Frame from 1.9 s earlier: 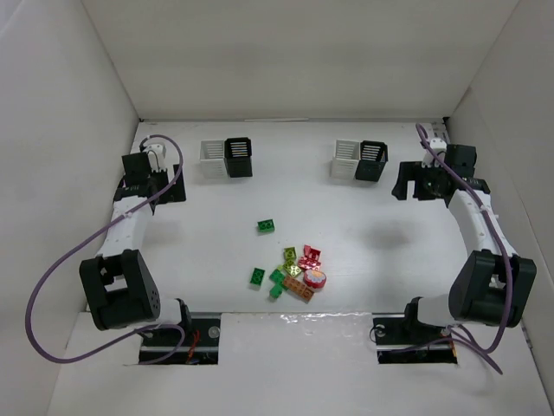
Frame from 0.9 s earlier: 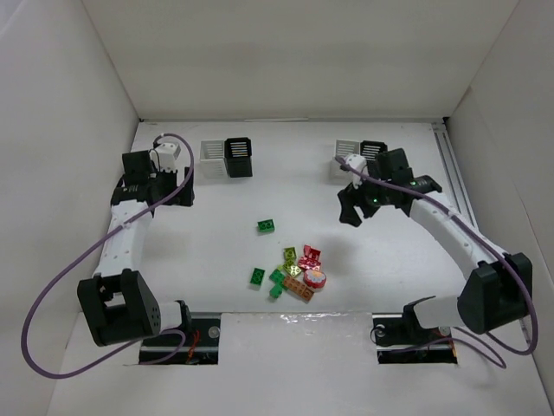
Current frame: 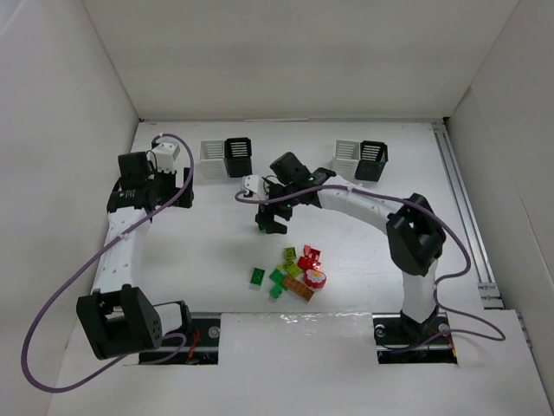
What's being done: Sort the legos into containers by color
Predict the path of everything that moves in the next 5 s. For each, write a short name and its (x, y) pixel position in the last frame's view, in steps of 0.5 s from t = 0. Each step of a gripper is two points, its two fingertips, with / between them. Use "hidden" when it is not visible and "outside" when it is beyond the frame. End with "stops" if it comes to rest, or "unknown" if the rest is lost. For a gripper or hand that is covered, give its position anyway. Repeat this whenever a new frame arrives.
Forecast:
green lego brick: (266, 226) (266, 226) hidden hidden (385, 143) (383, 148) hidden hidden hidden hidden hidden
robot's left gripper: (162, 190)/(193, 195) (161, 190)/(192, 195) (162, 190)/(193, 195) (164, 182)/(194, 188) (210, 169)/(235, 185) (224, 168)/(247, 185) (227, 169)/(249, 186) (277, 185)/(290, 207) (310, 221)/(313, 234) (309, 239)/(310, 251) (311, 242)/(310, 252)
robot's right gripper: (267, 231)/(270, 207) (260, 236)/(260, 212) (263, 234)/(263, 216) (281, 197)/(284, 189) (378, 129)/(387, 125) (379, 140)/(387, 138) (371, 145)/(390, 141) (387, 131)/(409, 126) (409, 165)/(432, 165) (408, 166)/(431, 165) (407, 169)/(429, 169)

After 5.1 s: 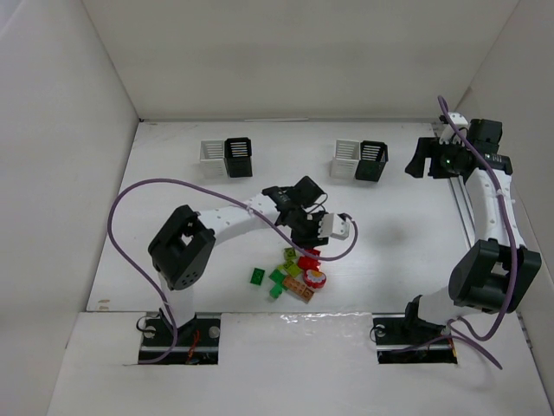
square red lego brick: (313, 254) (313, 254) (313, 254) (313, 254) (314, 249) (315, 241) hidden hidden (317, 239) hidden hidden
robot's left gripper: (314, 239)/(313, 248) (321, 242)/(320, 249) (320, 245)/(319, 250) (319, 248)/(318, 252) (318, 251)/(317, 254) (318, 234)/(318, 236) (306, 176)/(308, 188) (318, 226)/(316, 247) (319, 231)/(317, 250) (321, 231)/(320, 239) (290, 163)/(295, 170)
robot's right gripper: (407, 169)/(429, 169) (407, 170)/(429, 169) (406, 171)/(429, 171) (406, 172)/(428, 172) (406, 173)/(428, 173) (405, 174)/(427, 173) (397, 170)/(418, 168) (396, 171)/(417, 169) (396, 173)/(418, 170) (397, 173)/(418, 171) (372, 178)/(395, 170)

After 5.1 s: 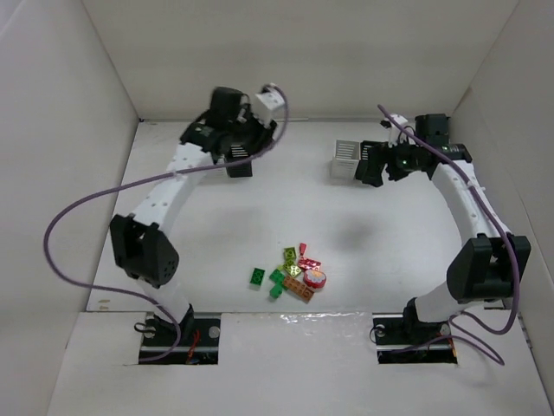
green lego brick: (257, 276) (257, 276) (257, 276) (257, 276) (257, 276) (257, 276) (257, 276) hidden hidden hidden (290, 228)
robot's left gripper: (267, 139)/(273, 146) (191, 141)/(199, 142) (207, 134)/(215, 135) (211, 141)/(218, 142) (200, 138)/(224, 142) (125, 109)/(161, 110) (138, 168)/(167, 165) (128, 176)/(162, 177) (122, 189)/(152, 185) (130, 179)/(160, 183) (178, 170)/(208, 181)
robot's right gripper: (363, 180)/(385, 170) (343, 186)/(362, 174) (339, 188)/(358, 176) (340, 189)/(359, 176) (339, 192)/(357, 177) (289, 236)/(291, 209) (270, 276)/(258, 251) (263, 286)/(250, 265) (260, 284)/(251, 271) (258, 277)/(253, 265) (282, 216)/(296, 195)

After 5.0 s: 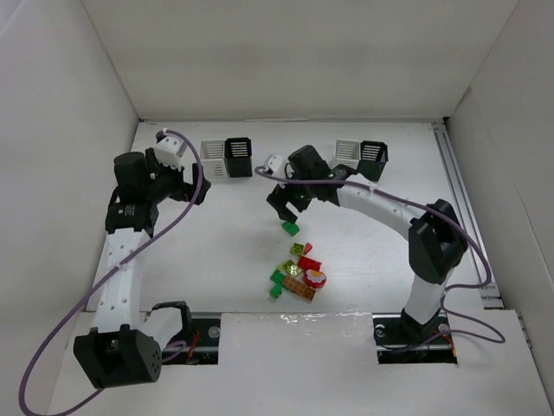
green lego brick: (290, 228) (292, 226) (293, 227) (323, 197) (358, 162) (373, 146) hidden hidden hidden hidden hidden
robot's left gripper: (179, 171)/(209, 182) (172, 167)/(204, 173) (169, 167)/(202, 173) (178, 165)/(209, 175) (211, 170)/(237, 187) (208, 170)/(234, 188) (227, 188)/(249, 211) (279, 231)/(284, 264) (301, 208)/(310, 244) (318, 244)/(318, 276) (321, 272)/(315, 292)
robot's right gripper: (280, 218)/(293, 196) (282, 233)/(302, 219) (286, 227)/(296, 220) (311, 194)/(320, 190) (375, 126)/(385, 125) (371, 136)/(380, 136) (359, 136)/(385, 134) (368, 138)/(397, 135) (374, 143)/(403, 140) (375, 148)/(404, 145) (372, 153)/(401, 150)

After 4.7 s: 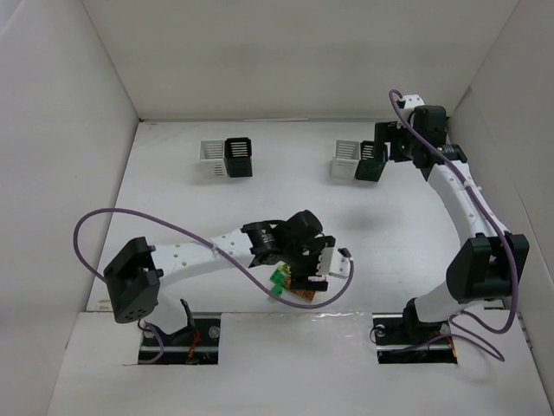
robot's left gripper: (322, 262)/(317, 288) (324, 271)/(317, 290) (326, 274)/(320, 292) (325, 276)/(321, 288) (356, 248)/(354, 262) (287, 148)/(296, 157) (204, 120)/(216, 124) (207, 137)/(218, 139) (204, 137)/(225, 142) (169, 81)/(204, 89) (161, 169)/(193, 171)
robot's right gripper: (374, 151)/(402, 148) (374, 155)/(402, 152) (380, 157)/(407, 156) (381, 158)/(408, 156) (374, 159)/(401, 156) (358, 152)/(385, 149) (332, 158)/(357, 152) (328, 161)/(352, 154) (326, 164)/(349, 156) (318, 195)/(336, 181) (295, 241)/(302, 217)

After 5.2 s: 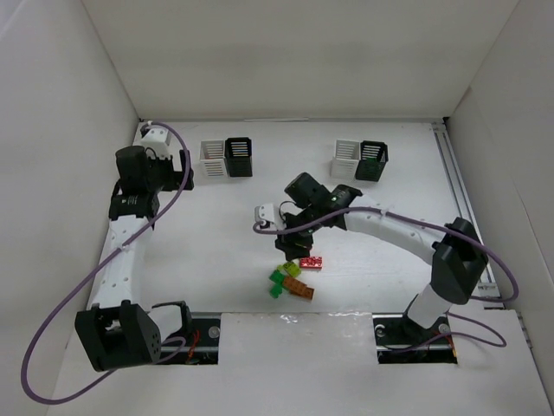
small green lego brick: (275, 291) (275, 291) hidden hidden hidden hidden hidden (370, 147) (367, 158) hidden hidden
robot's left gripper: (158, 169)/(192, 171) (158, 168)/(191, 170) (158, 165)/(191, 167) (160, 165)/(193, 167) (162, 165)/(194, 167) (163, 162)/(195, 166) (167, 152)/(200, 155) (166, 153)/(198, 156) (179, 149)/(209, 157) (291, 202)/(299, 229) (320, 253)/(315, 278)
robot's right gripper: (287, 259)/(285, 242) (287, 298)/(276, 280) (276, 296)/(266, 280) (275, 300)/(267, 288) (275, 296)/(271, 290) (285, 192)/(287, 185) (368, 138)/(373, 136) (367, 139)/(373, 138) (363, 143)/(378, 140) (401, 136)/(421, 134) (404, 150)/(425, 149)

